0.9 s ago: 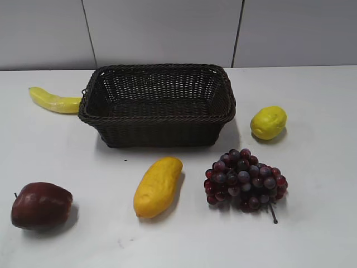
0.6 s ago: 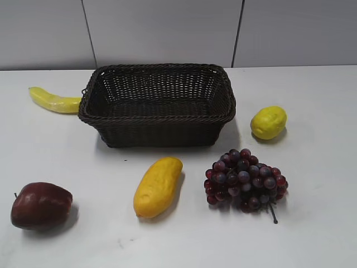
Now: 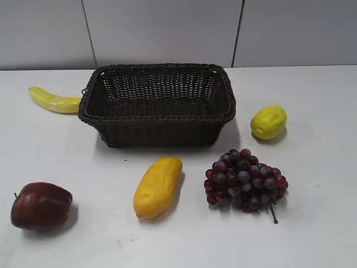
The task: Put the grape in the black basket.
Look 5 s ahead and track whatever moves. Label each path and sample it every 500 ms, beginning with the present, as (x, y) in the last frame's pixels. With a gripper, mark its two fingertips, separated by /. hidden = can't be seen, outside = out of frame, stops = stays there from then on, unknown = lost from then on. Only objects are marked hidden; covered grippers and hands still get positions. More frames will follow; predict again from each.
purple grape bunch: (245, 181) (245, 181) (245, 181) (245, 181) (245, 181) (245, 181) (245, 181) (252, 175) (247, 149) (220, 94) (192, 38)
robot's right gripper: outside outside outside (352, 147)/outside (277, 155)/(306, 141) (264, 176)/(287, 158) (257, 188)/(275, 172) (264, 185)/(274, 176) (284, 157)/(294, 148) (261, 23)/(274, 15) outside

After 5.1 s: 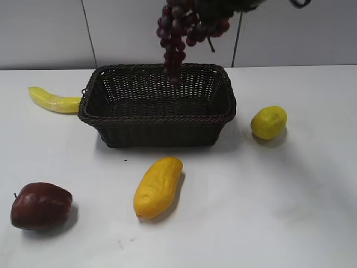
purple grape bunch: (188, 29) (180, 90) (174, 102) stops
robot's right gripper: (202, 12)/(213, 9) (195, 88)/(205, 84) (189, 81)/(213, 70) (269, 65)/(297, 60) (310, 82)/(341, 79) outside outside outside outside stops

